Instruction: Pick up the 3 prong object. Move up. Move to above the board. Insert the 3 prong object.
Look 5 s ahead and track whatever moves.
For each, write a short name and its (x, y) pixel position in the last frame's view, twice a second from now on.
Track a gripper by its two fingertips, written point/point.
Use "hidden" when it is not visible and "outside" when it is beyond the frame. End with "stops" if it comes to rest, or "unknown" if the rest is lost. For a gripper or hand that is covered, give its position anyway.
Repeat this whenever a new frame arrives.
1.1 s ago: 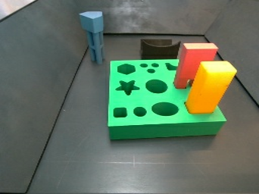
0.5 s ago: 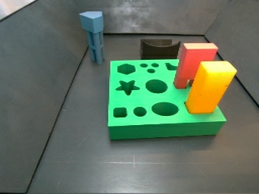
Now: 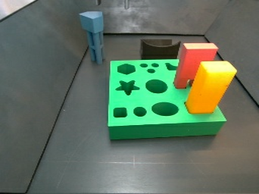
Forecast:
blue three-prong object: (94, 36) (94, 36) (94, 36) (94, 36) (93, 35) (92, 34) (92, 27) (92, 20) (93, 9) (93, 2) hidden
gripper: (127, 8)/(102, 5) (117, 13)/(93, 9) (111, 20)/(89, 15) (106, 27)/(86, 21) (100, 28)/(91, 25) (99, 27)/(90, 24) (99, 24)/(90, 21) (97, 10)/(88, 7) outside outside outside

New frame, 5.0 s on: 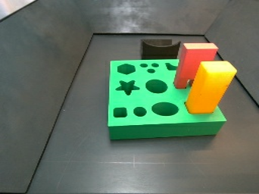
blue three-prong object: hidden (98, 1) (114, 3) (128, 6) (142, 13) (154, 19) (158, 19) (160, 23) (157, 29) (156, 31) (155, 34)
gripper: outside outside outside outside outside (169, 1)/outside (173, 0)/outside (172, 10)/(158, 6) (169, 20)/(156, 15) (167, 21)/(155, 17) (166, 26)/(154, 22)

